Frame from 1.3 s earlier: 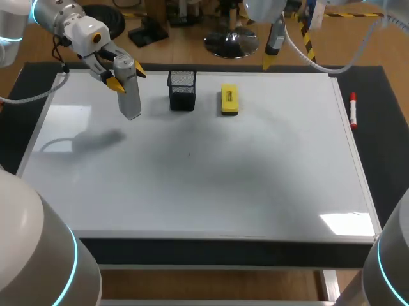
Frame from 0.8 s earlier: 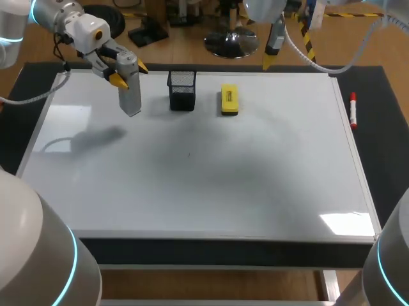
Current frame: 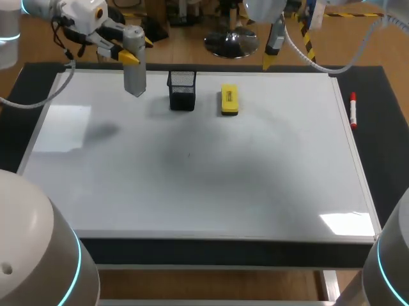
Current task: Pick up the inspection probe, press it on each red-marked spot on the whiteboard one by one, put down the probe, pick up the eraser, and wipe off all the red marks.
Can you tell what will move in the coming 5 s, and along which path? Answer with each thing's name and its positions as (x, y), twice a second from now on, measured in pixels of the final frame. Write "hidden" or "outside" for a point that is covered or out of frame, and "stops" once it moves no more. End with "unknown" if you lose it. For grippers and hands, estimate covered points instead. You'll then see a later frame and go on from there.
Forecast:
silver inspection probe: (135, 61) (149, 45) (165, 40) (173, 44) (178, 48) (179, 50) (180, 55) (181, 61) (182, 68) (182, 72) (182, 72)
robot's left gripper: (143, 50) (157, 31) (174, 27) (180, 31) (184, 35) (185, 36) (185, 42) (187, 51) (188, 58) (188, 61) (185, 60)

